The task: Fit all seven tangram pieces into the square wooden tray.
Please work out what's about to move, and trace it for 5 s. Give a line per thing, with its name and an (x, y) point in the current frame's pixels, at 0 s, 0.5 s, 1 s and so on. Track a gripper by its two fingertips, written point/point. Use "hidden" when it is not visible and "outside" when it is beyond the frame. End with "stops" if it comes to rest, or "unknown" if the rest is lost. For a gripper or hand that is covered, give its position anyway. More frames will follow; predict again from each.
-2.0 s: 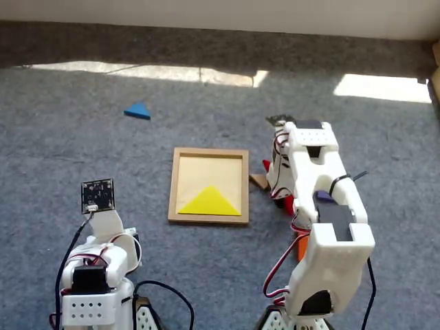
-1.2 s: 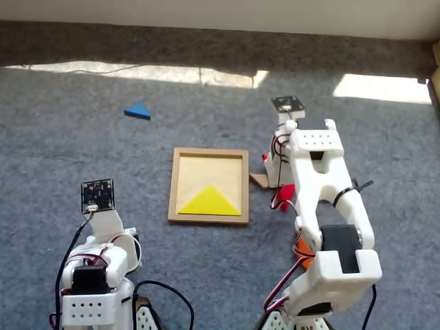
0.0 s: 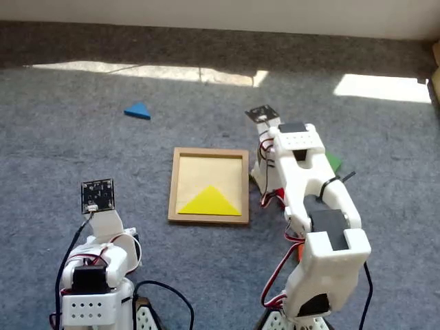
large red triangle: (281, 182) (283, 190) (287, 205) (280, 216) (280, 216) (279, 217) (276, 217) (252, 185) (232, 175) (231, 180) (231, 181)
right gripper: (267, 188)/(296, 177) (269, 189)/(293, 178) (272, 193)/(291, 184) (275, 194)/(294, 187) (276, 197)/(298, 190) (274, 205)/(297, 199) (273, 209)/(283, 206) (249, 186)/(258, 181) (230, 188)/(241, 177) (231, 185)/(244, 174) (231, 184)/(245, 173)

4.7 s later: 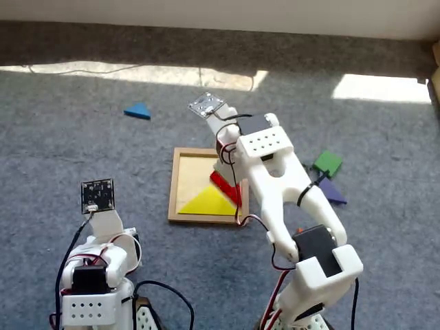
right gripper: (231, 184)/(245, 173) (231, 185)/(246, 173) (232, 186)/(247, 173) (229, 190)/(246, 176) (233, 201)/(255, 185) (257, 197)/(280, 184) (284, 188)/(308, 180) (312, 179)/(336, 176) (319, 168)/(344, 164) (323, 163)/(347, 157) (323, 152)/(354, 144)

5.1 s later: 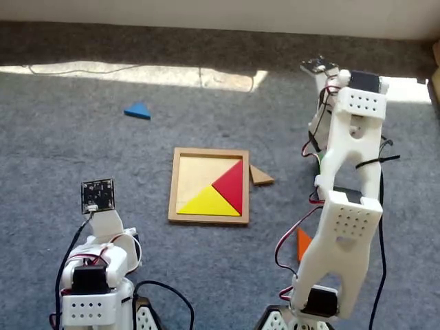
green square: (328, 162) hidden hidden hidden (306, 154) (270, 149) (206, 168) (204, 171) stops
right gripper: (322, 150)/(356, 141) (315, 157)/(345, 150) (307, 164)/(334, 158) (300, 167)/(324, 163) (296, 158)/(320, 154) (259, 151)/(282, 146) (195, 172)/(217, 162) (194, 175)/(215, 165) (192, 172)/(219, 159) (239, 195)/(264, 180) (274, 209)/(302, 200)

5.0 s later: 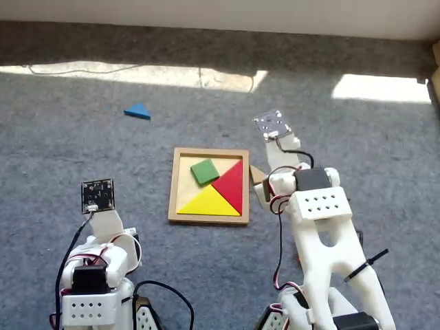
small brown triangle: (260, 177) hidden hidden hidden hidden hidden hidden (262, 151) (265, 151) (267, 155) (267, 157)
right gripper: (274, 209)/(302, 200) (259, 196)/(285, 182) (248, 193)/(273, 175) (251, 189)/(274, 172) (258, 180)/(278, 166) (261, 171)/(281, 162) (259, 160)/(279, 156) (256, 151)/(276, 148) (258, 150)/(277, 148) (261, 148)/(281, 146) (261, 155)/(282, 155)

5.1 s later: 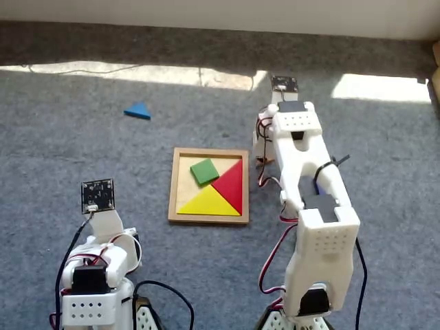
small brown triangle: (267, 157) (264, 154) (262, 152) (262, 151) (264, 160) (268, 176) (272, 192) (275, 213) stops
right gripper: (261, 157)/(283, 157) (257, 154)/(280, 155) (255, 151)/(277, 154) (254, 149)/(276, 152) (256, 156)/(278, 158) (260, 171)/(281, 170) (263, 185)/(285, 182) (268, 208)/(290, 204) (265, 211)/(288, 212) (264, 214)/(285, 216) (266, 214)/(281, 215)

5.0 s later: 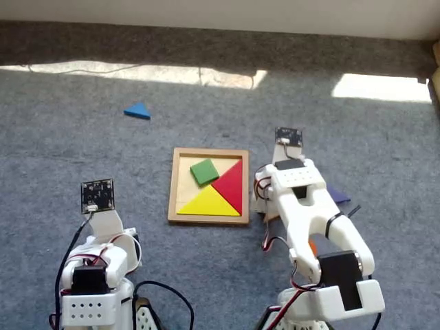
small brown triangle: (272, 212) (270, 212) hidden hidden hidden hidden hidden hidden (198, 185) stops
right gripper: (266, 214)/(281, 215) (255, 209)/(270, 207) (220, 199)/(234, 195) (206, 193)/(219, 189) (191, 187)/(205, 182) (185, 186)/(198, 181) (189, 193)/(203, 187) (193, 192)/(207, 185) (220, 196)/(236, 191) (276, 224)/(290, 221) (301, 247)/(309, 247)

